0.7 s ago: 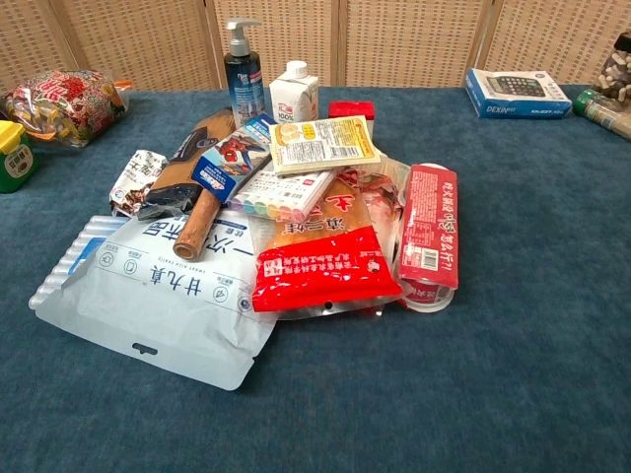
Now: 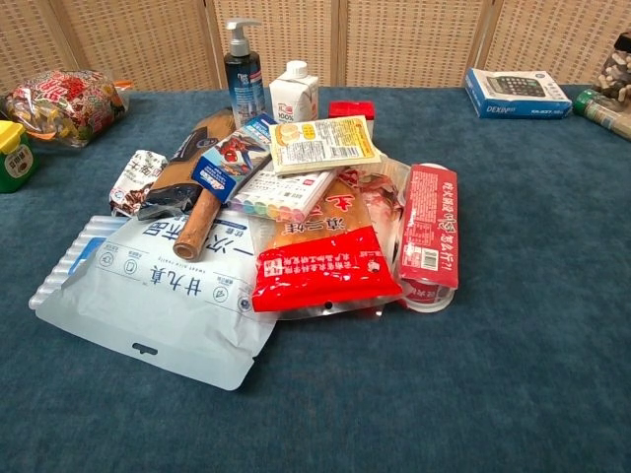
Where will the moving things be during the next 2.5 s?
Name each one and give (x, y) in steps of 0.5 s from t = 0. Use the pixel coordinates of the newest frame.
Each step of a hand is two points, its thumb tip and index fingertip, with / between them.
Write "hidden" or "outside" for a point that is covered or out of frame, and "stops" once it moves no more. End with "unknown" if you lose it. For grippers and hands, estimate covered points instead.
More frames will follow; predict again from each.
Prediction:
white and brown coffee candy packet: (139, 184) (139, 184) (139, 184) (134, 186) (112, 167) (33, 58)
five-fingered robot hand: outside (53, 184)/(94, 98) (134, 211)/(165, 134) (140, 206)/(155, 150) (132, 179)/(127, 127) outside

